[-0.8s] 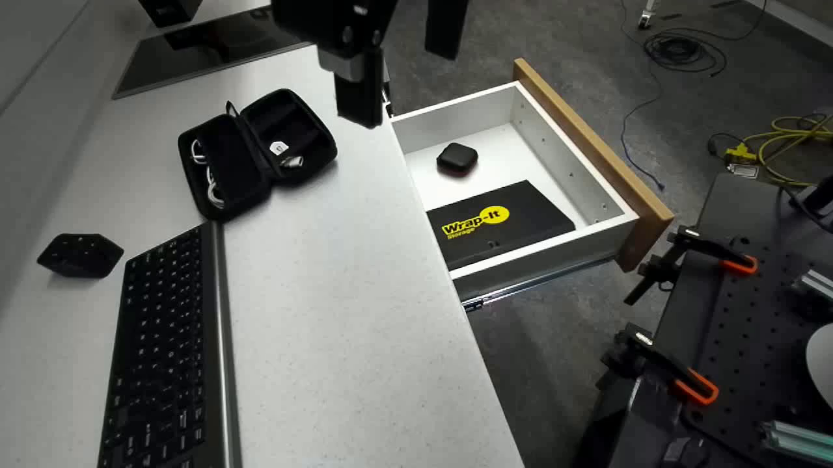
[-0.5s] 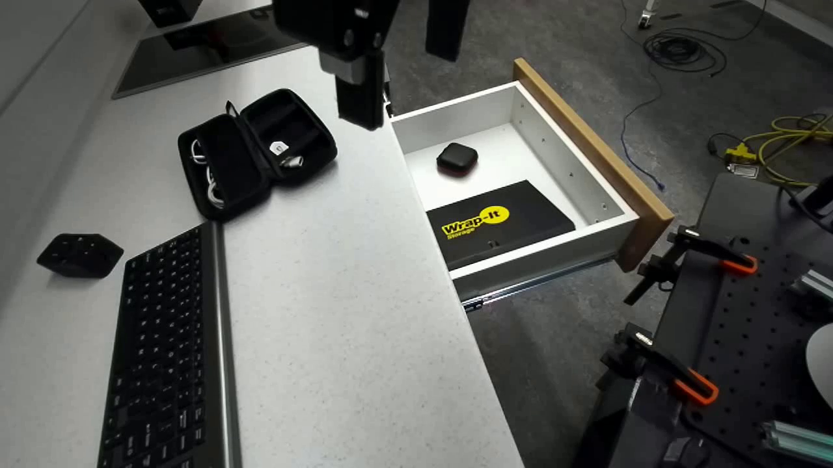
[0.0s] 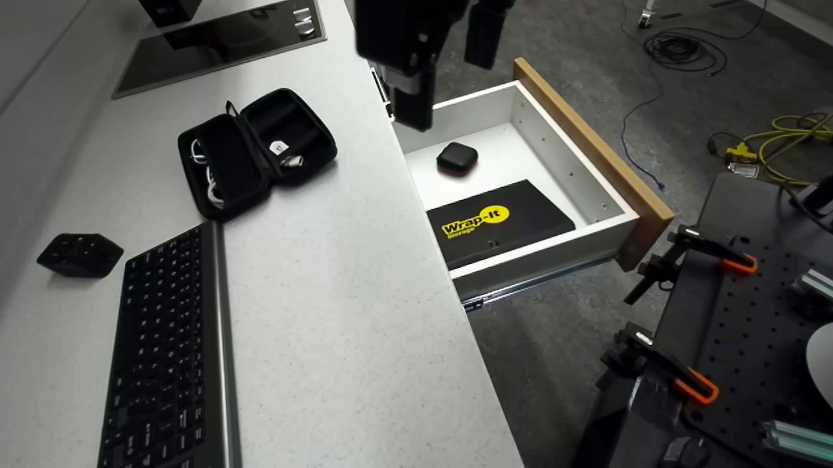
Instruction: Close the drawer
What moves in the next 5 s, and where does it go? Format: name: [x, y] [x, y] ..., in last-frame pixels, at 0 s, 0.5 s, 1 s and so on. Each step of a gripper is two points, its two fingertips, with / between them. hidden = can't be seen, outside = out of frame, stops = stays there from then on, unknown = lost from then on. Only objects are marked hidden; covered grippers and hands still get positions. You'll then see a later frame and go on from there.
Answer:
white drawer with wooden front: [515, 185] [515, 185] [515, 185] [515, 185] [515, 185] [515, 185] [505, 188] [489, 192] [438, 207] [376, 226] [342, 237]
small black square case: [457, 159] [457, 159] [457, 159] [457, 159] [457, 159] [457, 159] [448, 161] [435, 165] hidden hidden hidden
black Wrap-It storage box: [495, 225] [495, 225] [495, 225] [495, 225] [495, 225] [495, 225] [485, 228] [470, 234] [416, 251] [377, 264] hidden
robot gripper: [414, 126]/[479, 65] [542, 90]/[597, 56] [566, 81]/[623, 55] [581, 77]/[638, 55] [606, 63]/[663, 46] [612, 79]/[667, 71] [586, 101]/[638, 102] [549, 121]/[597, 130] [495, 140]/[541, 150] [441, 162]/[486, 169] [415, 176]/[458, 182]

